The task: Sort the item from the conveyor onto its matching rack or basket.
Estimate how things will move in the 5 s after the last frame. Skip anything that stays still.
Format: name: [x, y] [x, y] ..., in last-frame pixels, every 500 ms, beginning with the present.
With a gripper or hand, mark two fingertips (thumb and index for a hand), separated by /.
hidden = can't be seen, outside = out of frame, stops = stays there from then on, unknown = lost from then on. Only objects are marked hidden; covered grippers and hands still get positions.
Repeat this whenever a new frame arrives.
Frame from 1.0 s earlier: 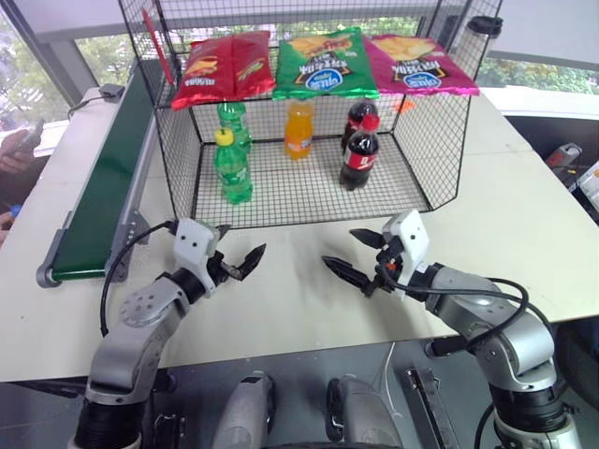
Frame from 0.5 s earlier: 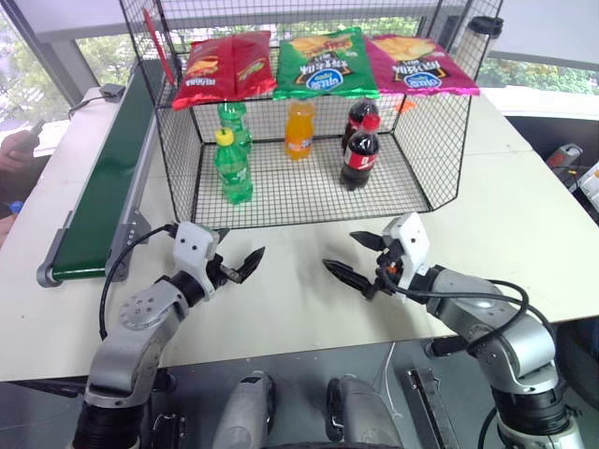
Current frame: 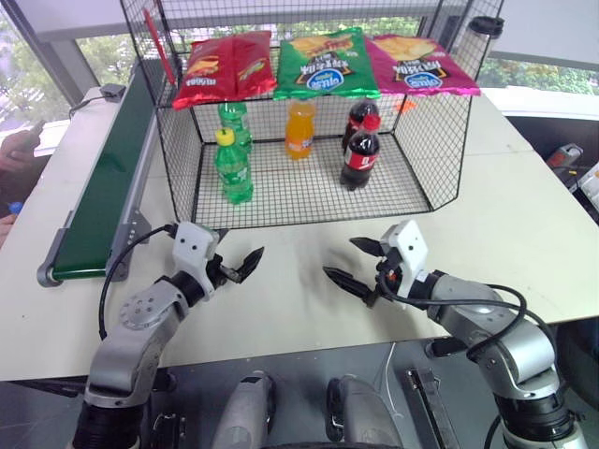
orange soda bottle with blue cap: [9, 229] [62, 154] [114, 79] [131, 56] [122, 75] [107, 99] [95, 129] [80, 165] [65, 199] [64, 210] [94, 208]
left gripper: [229, 228]/[264, 246] [229, 228]/[263, 246] [228, 228]/[262, 247] [227, 228]/[262, 246] [226, 227]/[261, 244] [206, 226]/[245, 241] [182, 231]/[225, 242] [77, 234]/[128, 232] [66, 227]/[120, 224] [65, 222]/[115, 218] [97, 221]/[140, 222]
right gripper: [322, 267]/[349, 239] [322, 266]/[349, 238] [322, 265]/[348, 237] [322, 265]/[348, 237] [321, 265]/[347, 237] [316, 274]/[340, 242] [312, 270]/[332, 236] [307, 271]/[326, 234] [302, 270]/[319, 225] stops
human hand on the right: [12, 225]/[17, 216] [62, 144]/[69, 141] [111, 63]/[121, 66] [125, 32]/[136, 47] outside outside outside outside outside outside outside

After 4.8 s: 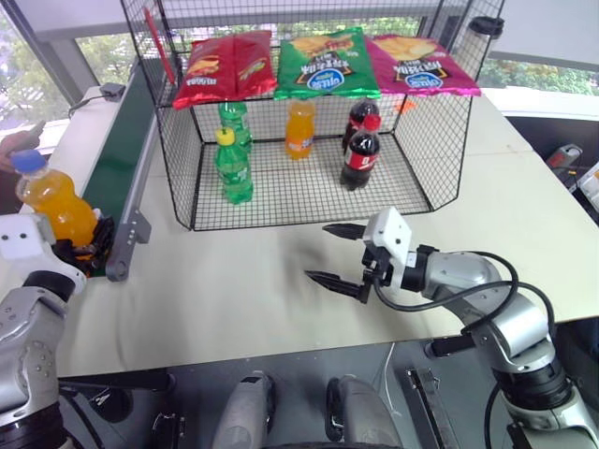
orange soda bottle with blue cap: [60, 208] [146, 208] [231, 209] [269, 220] [290, 223] [296, 221] [297, 223] [298, 225] [315, 196] [320, 177] [304, 165]
left gripper: [62, 221]/[109, 217] [149, 222]/[187, 230] [236, 223]/[264, 242] [270, 233]/[294, 255] [290, 236]/[312, 258] [295, 234]/[318, 257] [289, 231]/[309, 262] [281, 227]/[297, 269] [251, 209]/[275, 240] [236, 190]/[269, 212] [241, 193]/[276, 212]
right gripper: [304, 271]/[322, 227] [303, 262]/[322, 220] [302, 253]/[322, 212] [288, 234]/[312, 198] [276, 229]/[302, 194] [276, 224]/[299, 198] [277, 223]/[300, 200] [279, 224]/[301, 200] [297, 192]/[322, 174] [304, 171]/[330, 158] [288, 160]/[314, 148]
human hand on the left: [29, 131]/[31, 155] [26, 132]/[28, 157] [22, 134]/[25, 159] [23, 133]/[25, 158] [23, 133]/[25, 158] [23, 133]/[25, 158] [21, 134]/[24, 159] [19, 136]/[22, 161] [21, 134]/[23, 159] [14, 138]/[17, 164] [14, 138]/[17, 163]

